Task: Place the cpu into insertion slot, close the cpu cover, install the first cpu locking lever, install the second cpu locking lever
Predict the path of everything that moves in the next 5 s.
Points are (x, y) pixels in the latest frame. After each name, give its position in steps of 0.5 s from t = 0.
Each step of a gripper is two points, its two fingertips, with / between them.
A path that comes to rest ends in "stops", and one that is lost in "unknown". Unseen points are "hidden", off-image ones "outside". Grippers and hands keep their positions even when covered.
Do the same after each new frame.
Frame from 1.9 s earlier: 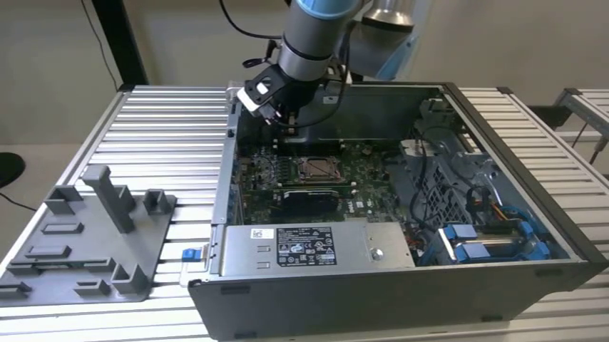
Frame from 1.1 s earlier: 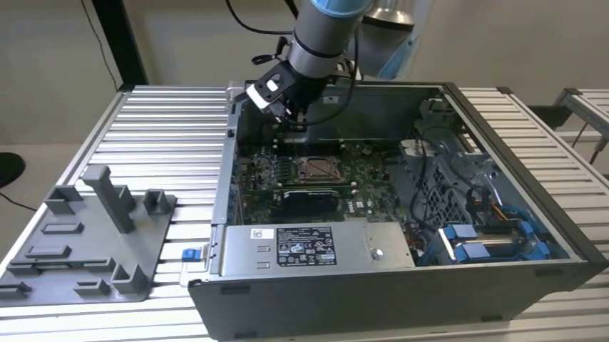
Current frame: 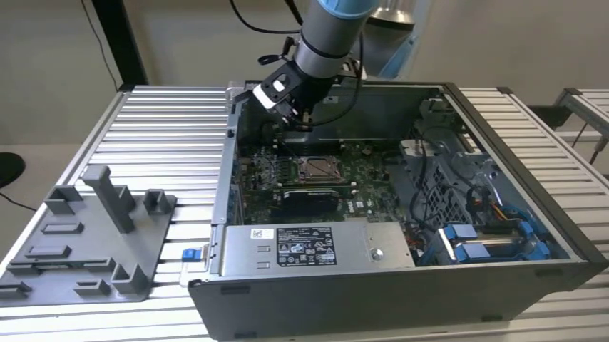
gripper: (288, 131)/(288, 131) (282, 132)/(282, 132) (274, 133)/(274, 133) (270, 136)/(270, 136) (268, 138)/(268, 138) (268, 134)/(268, 134) (267, 137)/(267, 137) stops

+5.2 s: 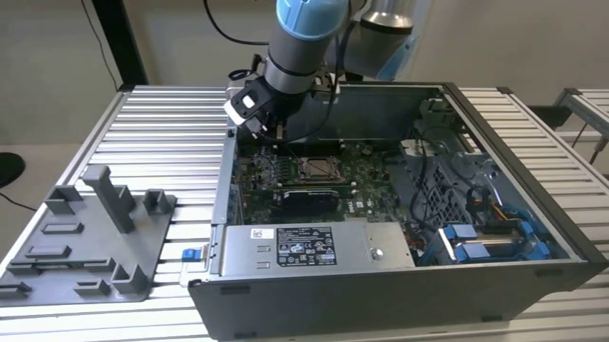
metal cpu locking lever: (289, 150) (290, 150) (291, 150) (291, 149) (293, 149) (296, 148) (299, 147) (303, 146) (306, 145) stops
gripper: (267, 140)/(267, 140) (267, 140)/(267, 140) (268, 139)/(268, 139) (270, 139)/(270, 139) (271, 139)/(271, 139) (276, 139)/(276, 139) (283, 139)/(283, 139) (291, 139)/(291, 139) (299, 139)/(299, 139) stops

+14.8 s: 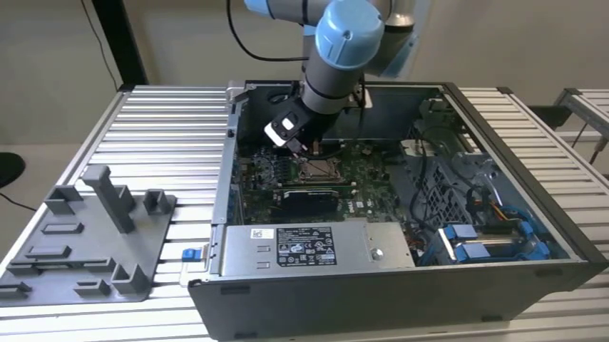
gripper: (300, 152)/(300, 152) (301, 152)/(301, 152) (303, 152)/(303, 152) (305, 153)/(305, 153) (307, 153)/(307, 153) (309, 153)/(309, 153) stops

